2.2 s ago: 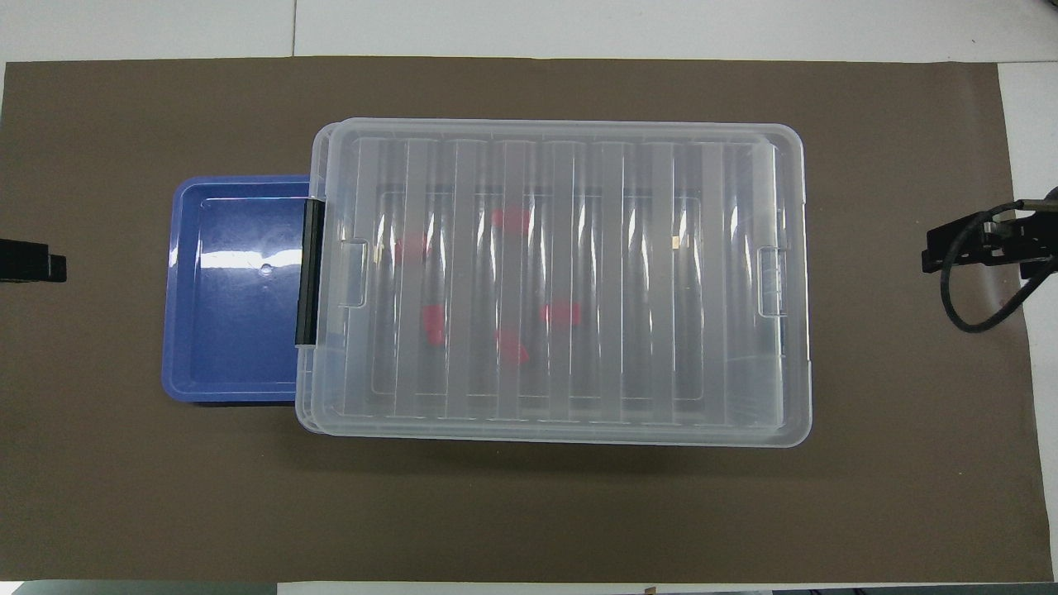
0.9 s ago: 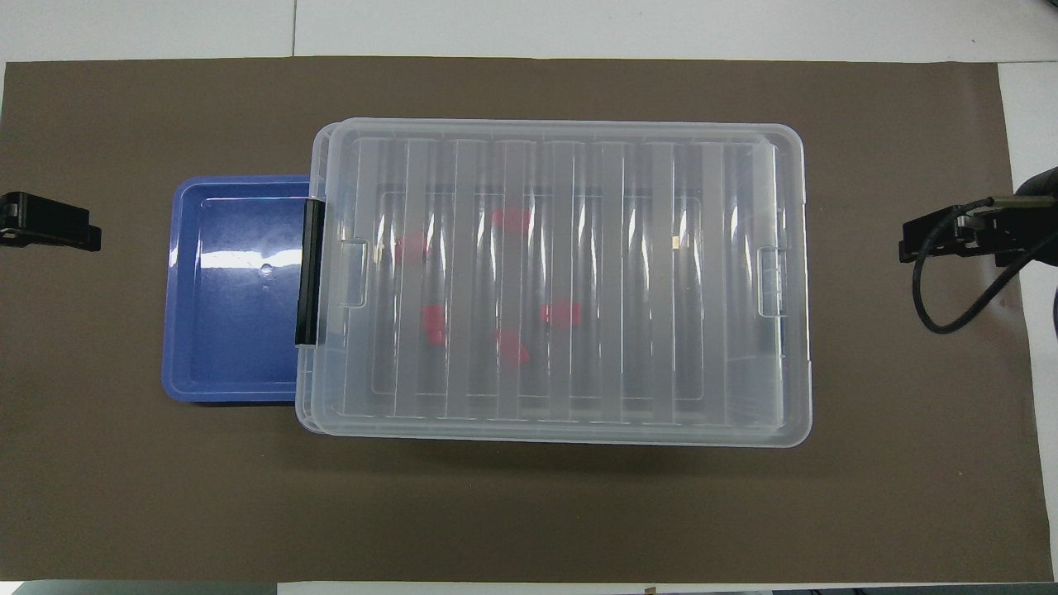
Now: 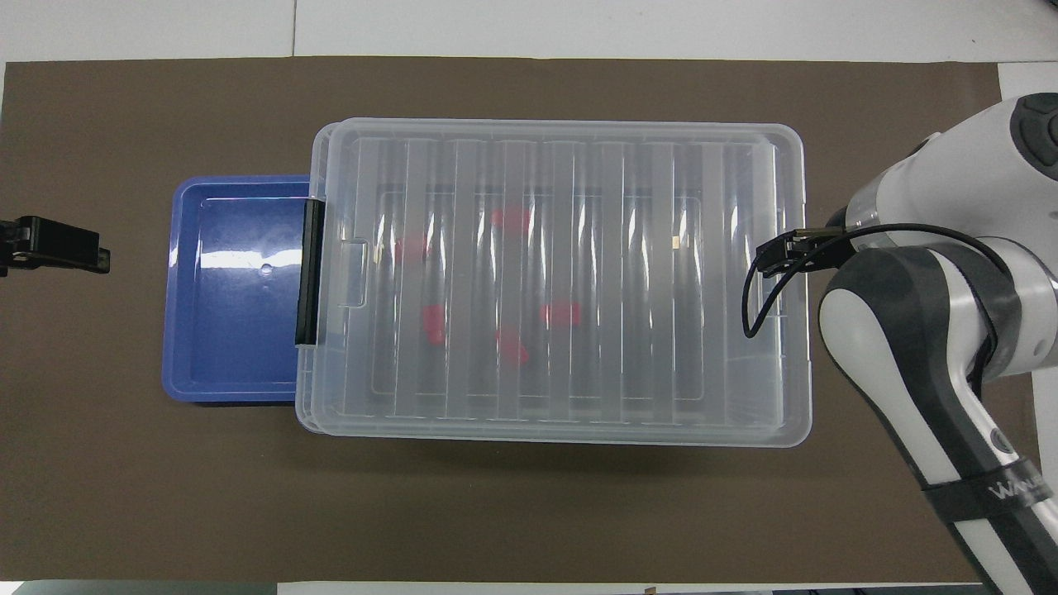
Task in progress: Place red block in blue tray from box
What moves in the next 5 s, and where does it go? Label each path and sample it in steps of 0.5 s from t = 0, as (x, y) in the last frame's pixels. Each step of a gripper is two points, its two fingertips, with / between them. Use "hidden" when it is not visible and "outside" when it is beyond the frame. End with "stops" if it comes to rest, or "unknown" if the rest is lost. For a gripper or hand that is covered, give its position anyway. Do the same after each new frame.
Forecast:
clear plastic lid: (560, 281) (560, 281) (566, 281) (590, 281) (632, 281) (663, 282) (678, 283) (704, 284) stops
robot's left gripper: (92, 257)/outside (96, 265)/(1, 269) (101, 267)/(6, 271) (110, 268)/(16, 271) (121, 262)/(27, 264) (134, 266)/(40, 267) (289, 277)/(206, 283) (378, 295)/(305, 308) (416, 296)/(350, 311) (438, 296)/(377, 311) (459, 309)/(403, 320)
robot's right gripper: (845, 261)/(773, 261) (840, 273)/(770, 274) (859, 274)/(788, 275) (893, 270)/(822, 274) (932, 267)/(861, 275) (967, 268)/(895, 276) (988, 267)/(915, 277) (1014, 268)/(941, 279) (1028, 268)/(954, 280) stops

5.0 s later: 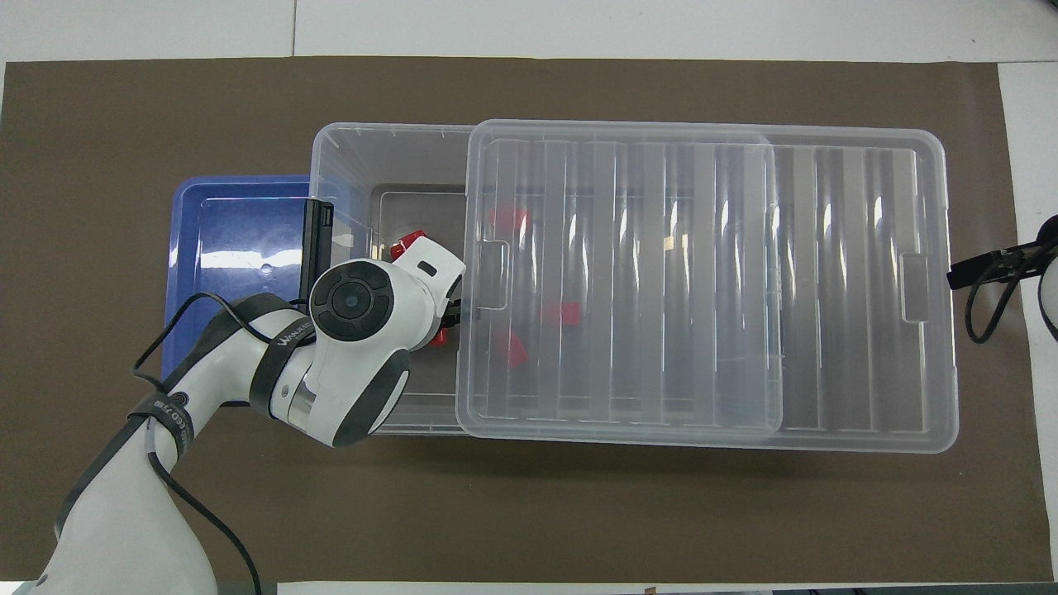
clear plastic lid: (706, 284) (706, 284) (706, 284) (706, 284) (706, 284) (706, 284) (706, 284) (706, 284) (706, 284) (704, 284) (683, 284)
red block: (435, 324) (436, 326) (425, 326) (366, 317) (271, 290) (218, 281) (241, 278) (250, 278) stops
robot's left gripper: (459, 308)/(401, 319) (446, 316)/(423, 321) (431, 316)/(409, 321) (382, 311)/(356, 318) (272, 277)/(246, 282) (224, 272)/(200, 275) (254, 266)/(232, 268) (260, 270)/(232, 274) (258, 246)/(194, 252) (184, 218)/(104, 226) (125, 225)/(36, 237)
robot's right gripper: (1032, 263)/(958, 275) (1035, 253)/(959, 266) (1021, 240)/(943, 252) (1022, 241)/(942, 252) (1029, 246)/(947, 255) (1005, 254)/(921, 257) (994, 249)/(914, 252) (1011, 258)/(1002, 259) (993, 273)/(992, 273) (962, 270)/(961, 270) (938, 271)/(937, 271)

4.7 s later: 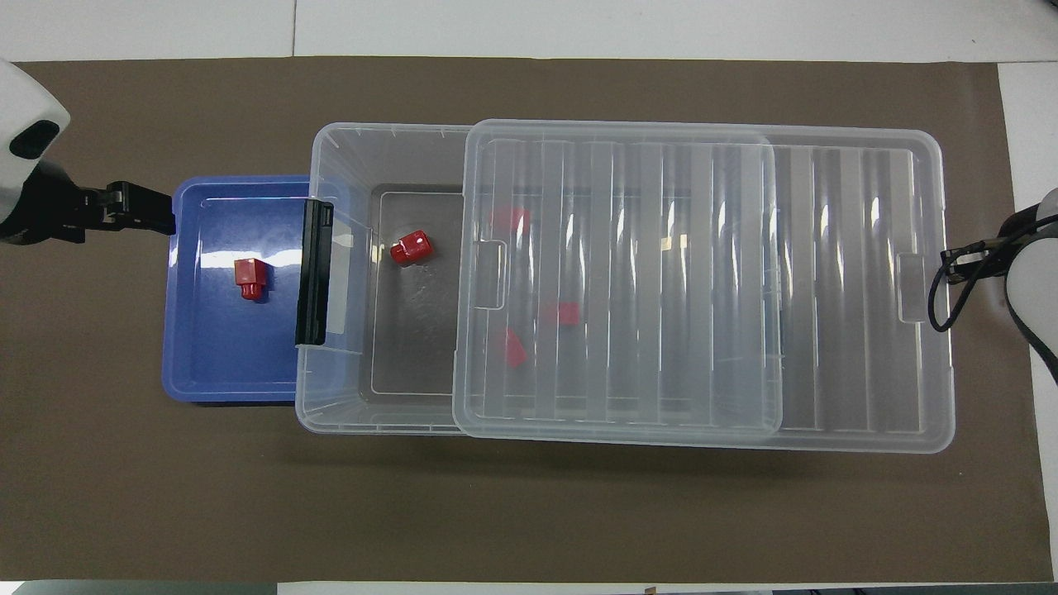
clear plastic lid: (703, 284) (672, 283) (644, 283) (619, 282) (597, 281) (584, 281) (576, 281) (572, 281) stops
robot's left gripper: (159, 219)/(74, 228) (114, 225)/(23, 237) (105, 227)/(13, 239) stops
robot's right gripper: (952, 270)/(951, 270) (927, 271)/(927, 271) (884, 269)/(883, 269) (864, 269)/(863, 269) (847, 276)/(846, 276) (829, 277)/(829, 277) (819, 278)/(818, 278) (819, 278)/(818, 278) (819, 279)/(818, 279) (841, 280)/(817, 279) (897, 273)/(835, 272)

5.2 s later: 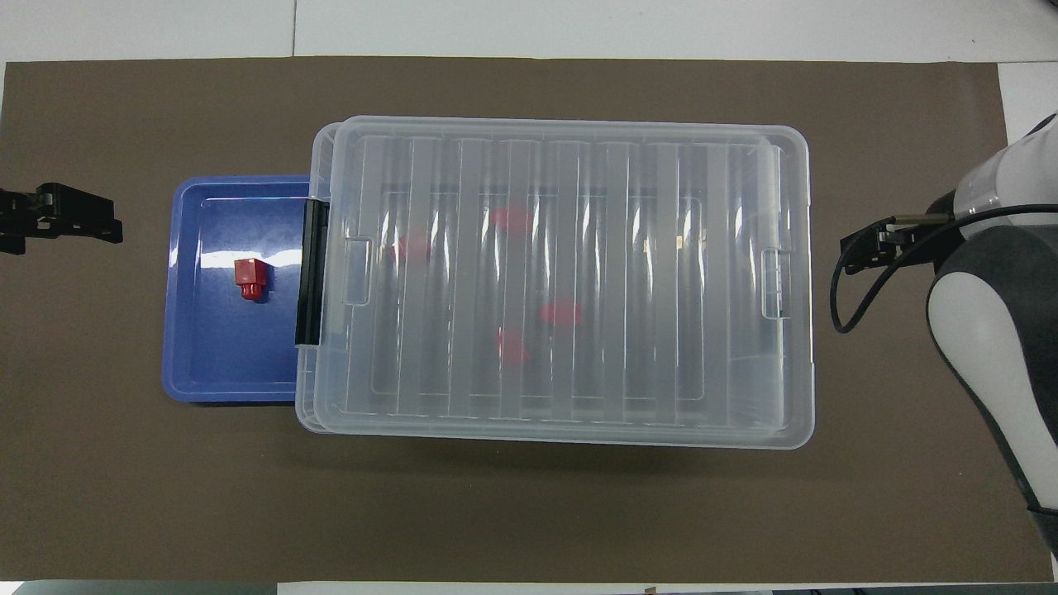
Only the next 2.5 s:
robot's right gripper: (930, 263)/(848, 262) (977, 259)/(888, 254) (997, 257)/(905, 251) (997, 257)/(906, 250) (1009, 253)/(916, 245) (1009, 249)/(916, 242)

